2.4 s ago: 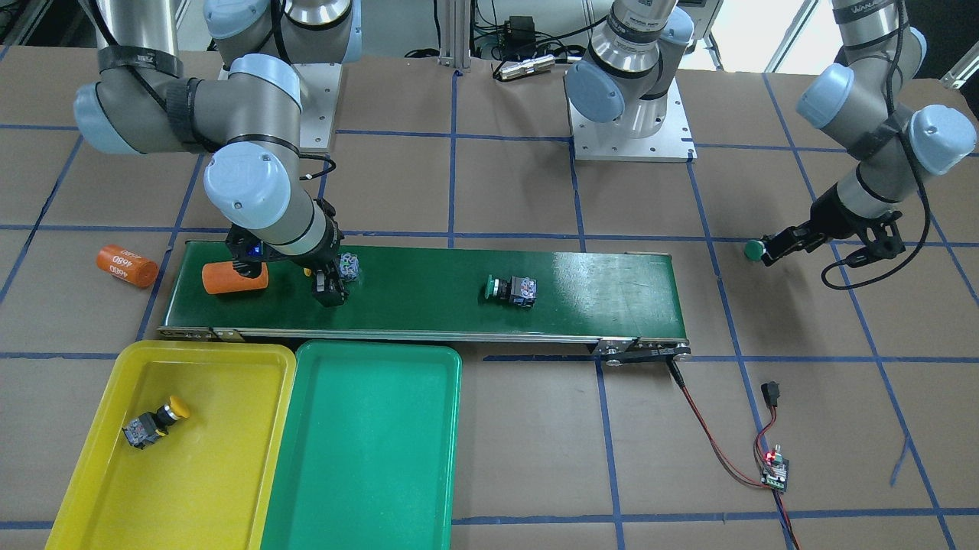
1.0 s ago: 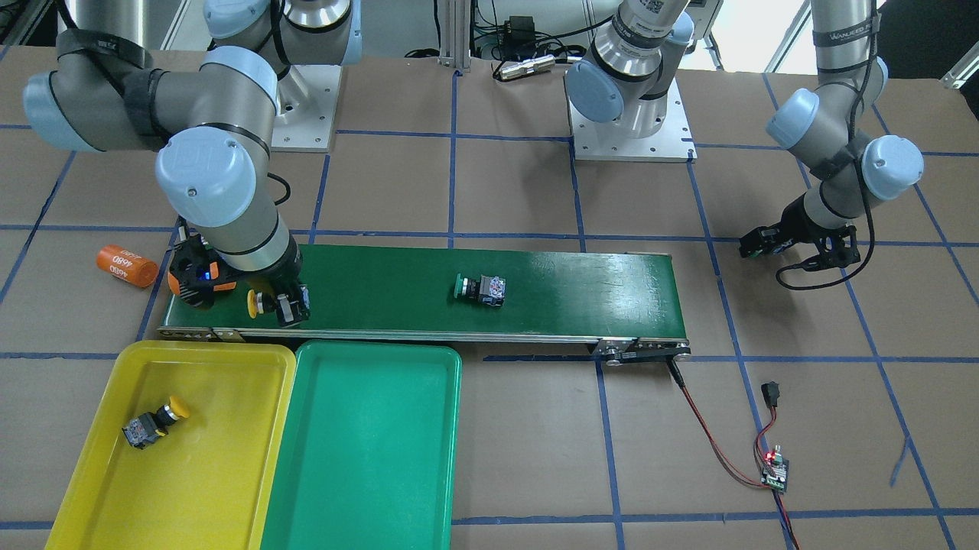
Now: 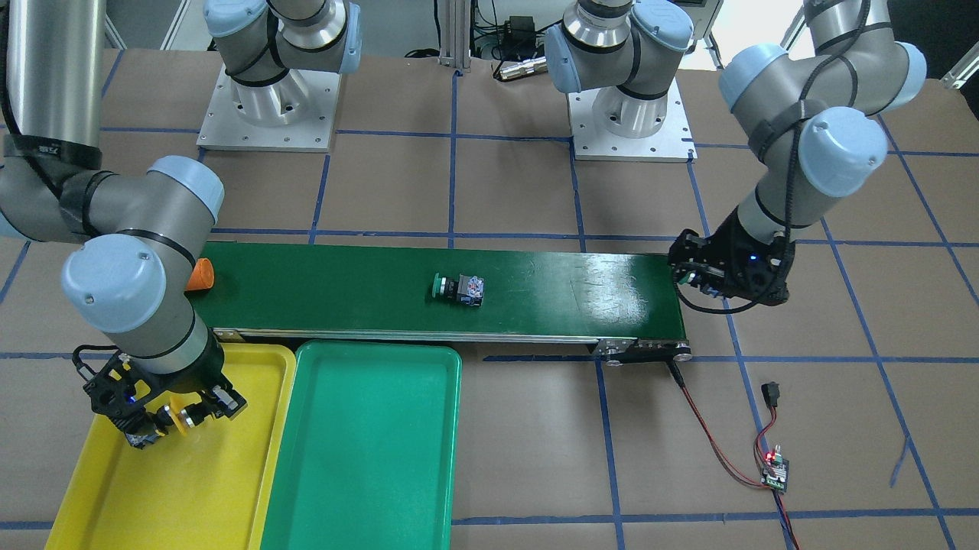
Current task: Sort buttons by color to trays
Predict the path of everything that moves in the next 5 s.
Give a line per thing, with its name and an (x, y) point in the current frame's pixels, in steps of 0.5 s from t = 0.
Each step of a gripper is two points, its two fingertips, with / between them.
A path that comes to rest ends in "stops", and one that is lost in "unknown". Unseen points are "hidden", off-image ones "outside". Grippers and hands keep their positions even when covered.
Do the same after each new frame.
yellow push button: (194, 411) (206, 415) (214, 417) stops
green push button: (459, 287) (447, 287) (436, 287) (425, 287) (413, 287) (403, 287) (393, 286) (383, 286) (372, 286) (362, 284) (351, 283)
green push button: (696, 275) (629, 286) (581, 293) (574, 291) (564, 290) (553, 290) (543, 290) (532, 290) (522, 290) (512, 290) (502, 289)
plain orange cylinder: (182, 275) (143, 305) (115, 324) stops
robot's left gripper: (721, 293)/(672, 279) (630, 283)/(580, 279) (622, 274)/(565, 273) (627, 203)/(562, 198) (631, 159)/(562, 152) (642, 150)/(571, 143) (648, 150)/(576, 143) stops
robot's right gripper: (234, 408)/(216, 390) (236, 408)/(195, 370) (217, 314)/(173, 272) (202, 252)/(163, 203) (250, 250)/(221, 202) (277, 256)/(259, 205) (317, 291)/(307, 239) (342, 313)/(337, 261) (348, 307)/(345, 255) stops

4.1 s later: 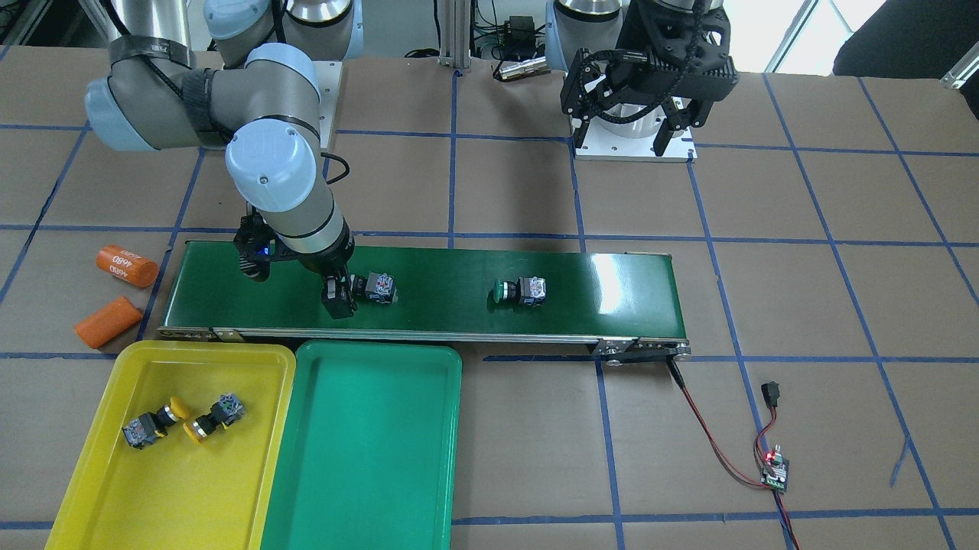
green push button: (370, 286) (359, 284) (349, 282) (336, 288) (311, 326) (308, 365) (328, 403) (344, 434) stops
green push button: (520, 290) (510, 290) (500, 289) (489, 289) (480, 289) (469, 289) (457, 289) (446, 289) (435, 289) (424, 288) (412, 288)
robot's right gripper: (349, 305)/(345, 254) (351, 303)/(348, 252) (351, 300)/(348, 250) (349, 290)/(347, 268) (326, 313)/(321, 290) (313, 395)/(303, 372) (345, 426)/(328, 408) (359, 430)/(335, 414) (336, 428)/(287, 395) (286, 331)/(238, 290) (276, 275)/(236, 231)

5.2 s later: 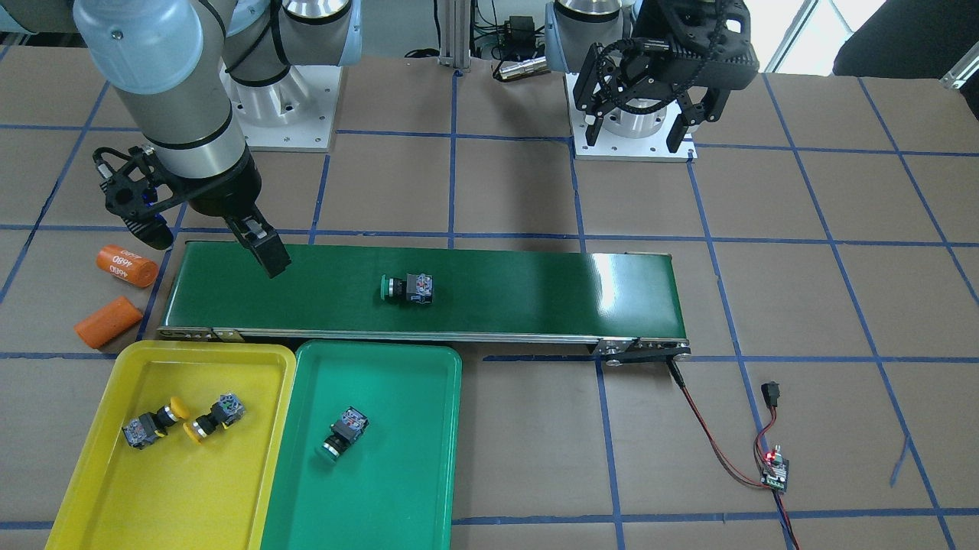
green push button: (407, 287) (396, 287) (385, 287) (374, 287) (363, 286) (352, 286) (342, 286) (331, 286) (319, 286) (306, 287) (295, 294)
robot's right gripper: (276, 271)/(238, 225) (277, 272)/(241, 226) (282, 277)/(252, 228) (300, 289)/(284, 236) (316, 295)/(307, 244) (320, 296)/(315, 245) (324, 297)/(318, 248) (325, 302)/(319, 253) (324, 306)/(319, 257) (317, 305)/(310, 264) (299, 300)/(294, 277)

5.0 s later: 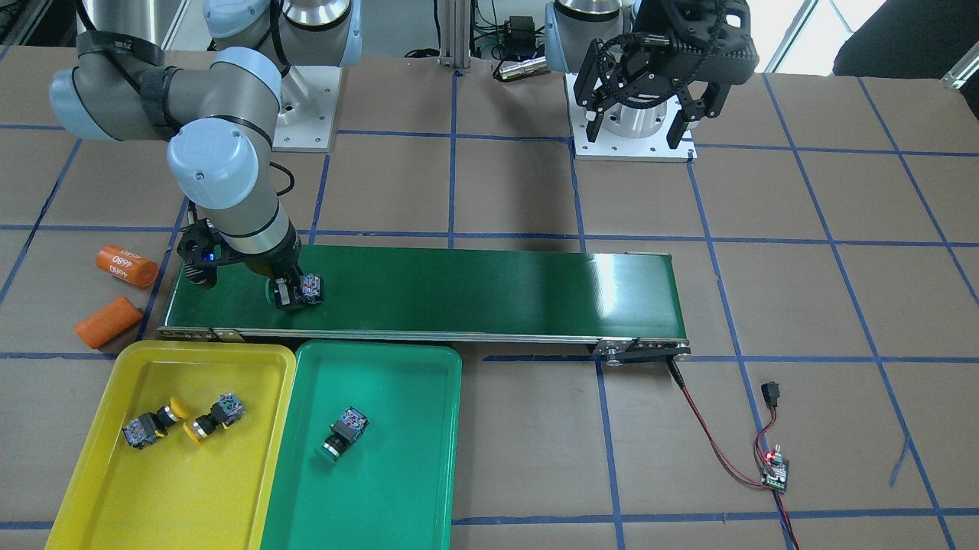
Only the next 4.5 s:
green push button: (295, 290) (294, 331) (298, 361) (312, 369) (326, 377) (338, 383) stops
robot's right gripper: (300, 300)/(295, 277) (283, 325)/(273, 302) (327, 380)/(307, 362) (352, 399)/(328, 384) (343, 408)/(291, 379) (299, 343)/(236, 322) (248, 218)/(173, 208) (256, 184)/(181, 178) stops

